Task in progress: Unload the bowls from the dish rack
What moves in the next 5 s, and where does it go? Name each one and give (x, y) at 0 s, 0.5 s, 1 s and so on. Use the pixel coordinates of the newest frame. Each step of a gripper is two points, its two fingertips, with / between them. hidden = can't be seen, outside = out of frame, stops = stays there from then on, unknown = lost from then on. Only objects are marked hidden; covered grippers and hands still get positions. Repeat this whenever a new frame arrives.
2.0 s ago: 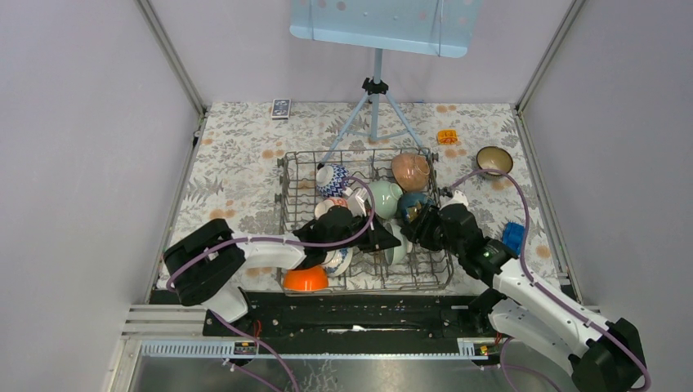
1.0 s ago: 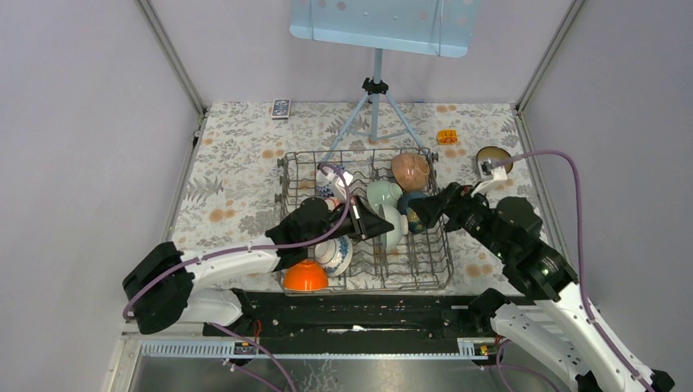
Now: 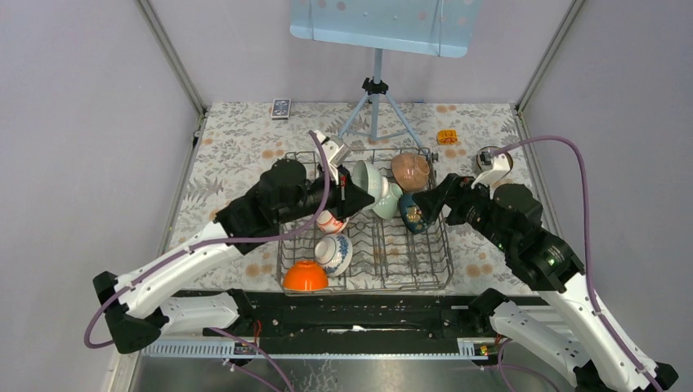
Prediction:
pale green bowl: (369, 183) (359, 197) (353, 223) (356, 246) (363, 262) (361, 263) (359, 264) (358, 264) (368, 241) (376, 212) (380, 209)
robot's left gripper: (374, 197)/(374, 197) (361, 218)/(361, 218) (348, 248)/(348, 248) (345, 269)/(344, 269) (348, 280)/(348, 281) (346, 282)/(346, 282) (346, 283)/(345, 283) (346, 282)/(345, 284) (350, 233)/(349, 270) (346, 198)/(380, 224) (338, 198)/(370, 187)
robot's right gripper: (413, 194)/(437, 193) (421, 194)/(449, 193) (410, 186)/(437, 182) (381, 208)/(400, 198) (376, 242)/(391, 230) (377, 250)/(388, 241) (376, 252)/(382, 247) (377, 249)/(377, 249) (387, 230)/(387, 230) (404, 202)/(404, 202) (403, 204)/(403, 204)

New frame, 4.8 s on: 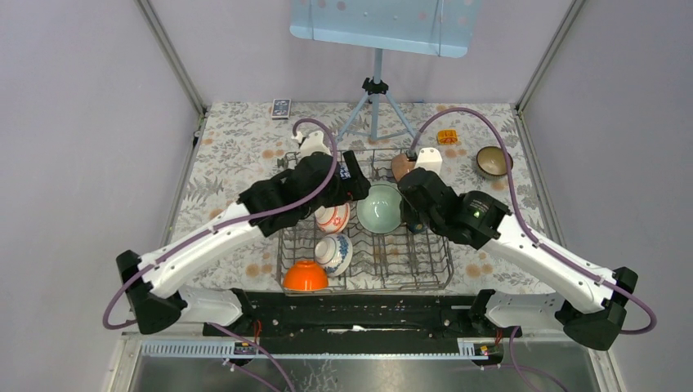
pale green bowl: (380, 209) (380, 209) (379, 207) (379, 205) (378, 206) (374, 208) (361, 191) (293, 152) (249, 144) (257, 139) (264, 144)
robot's left gripper: (336, 191)/(369, 183) (344, 198)/(364, 188) (350, 198)/(362, 194) (354, 208)/(362, 206) (353, 208)/(363, 205) (355, 210)/(356, 210) (352, 208)/(352, 208) (272, 151)/(272, 151) (237, 163)/(237, 162) (248, 153)/(249, 153) (256, 158)/(256, 158)
robot's right gripper: (403, 204)/(403, 204) (403, 207)/(403, 207) (402, 209)/(402, 209) (401, 205)/(401, 205) (399, 206)/(399, 206) (397, 207)/(397, 207) (377, 203)/(407, 204) (399, 200)/(432, 199) (400, 223)/(430, 219) stops

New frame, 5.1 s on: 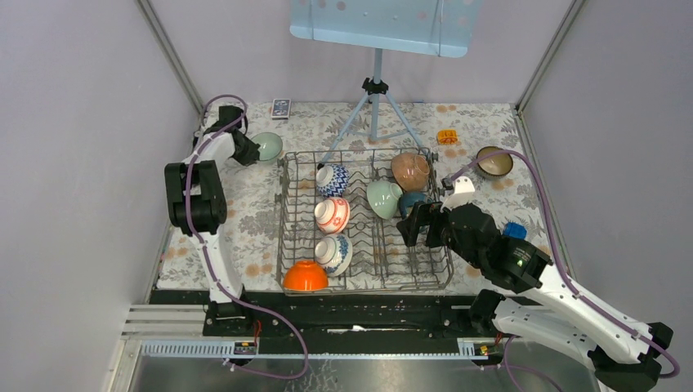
robot's left gripper: (256, 160)/(257, 160) (254, 166)/(254, 165) (251, 169)/(254, 165) (242, 171)/(254, 156) (232, 150)/(256, 128) (291, 175)/(327, 174) (318, 205)/(350, 207) (360, 203)/(387, 201) (367, 209)/(389, 200) (366, 200)/(384, 189) (369, 195)/(386, 184)
robot's right gripper: (398, 223)/(428, 218) (399, 223)/(428, 218) (399, 223)/(429, 219) (400, 223)/(429, 219) (399, 219)/(431, 214) (396, 209)/(428, 205) (391, 210)/(422, 207) (406, 199)/(434, 203) (411, 201)/(438, 205) (404, 189)/(424, 193) (398, 180)/(413, 186)

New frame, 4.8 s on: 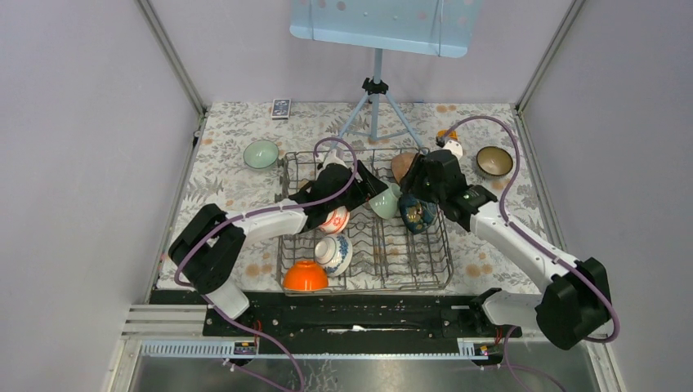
robot's right gripper: (402, 181)/(418, 187) (395, 177)/(409, 183) (392, 178)/(407, 184) (391, 178)/(405, 183) (390, 180)/(403, 185) (391, 181)/(402, 185) (392, 185)/(403, 190) stops

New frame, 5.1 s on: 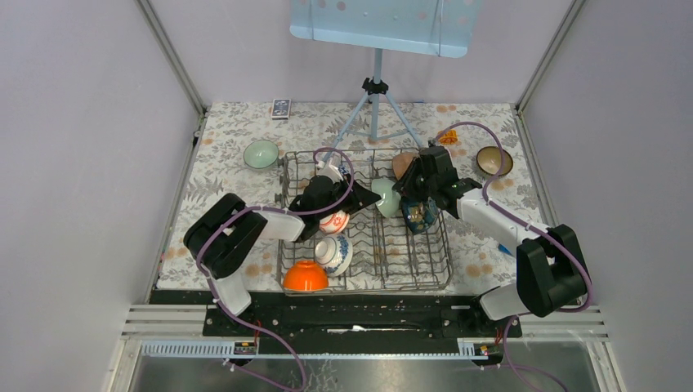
pale green bowl: (388, 197) (388, 197) (388, 197) (388, 196) (389, 196) (391, 193) (391, 189) (390, 182) (383, 171) (360, 164) (337, 200)
robot's left gripper: (379, 197)/(381, 196) (379, 197)/(384, 194) (380, 198)/(384, 195) (381, 197)/(382, 196) (384, 194)/(385, 193) (386, 193)/(386, 193) (384, 188)/(384, 188) (384, 177)/(385, 177) (380, 168)/(380, 168) (358, 182)/(359, 182) (340, 227)/(340, 228)
robot's right gripper: (393, 187)/(399, 190) (393, 187)/(398, 190) (392, 187)/(398, 190) (393, 186)/(399, 189) (391, 185)/(400, 189) (385, 186)/(396, 192) (385, 176)/(404, 184) (389, 172)/(409, 179) (399, 166)/(420, 166) (412, 156)/(434, 151) (371, 178)/(395, 169)

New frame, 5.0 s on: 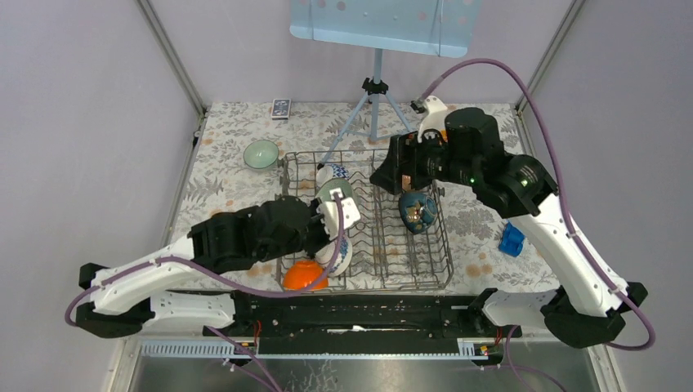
pale green bowl: (337, 200) (339, 198) (343, 206) (345, 214) (345, 219) (345, 220) (344, 221) (344, 221) (352, 216) (363, 212) (393, 208)
robot's left gripper: (340, 227)/(340, 227) (339, 227)/(339, 227) (338, 231)/(338, 231) (337, 241)/(337, 241) (339, 244)/(339, 244) (337, 246)/(337, 246) (336, 246)/(336, 246) (335, 248)/(335, 248) (339, 227)/(335, 253) (344, 196)/(355, 237) (357, 189)/(389, 204)
robot's right gripper: (372, 177)/(396, 168) (362, 180)/(387, 169) (357, 189)/(381, 174) (354, 200)/(374, 187) (359, 207)/(373, 197) (357, 207)/(368, 199) (357, 209)/(364, 204) (360, 206)/(360, 206) (361, 210)/(361, 210) (385, 195)/(385, 195) (416, 201)/(416, 201)

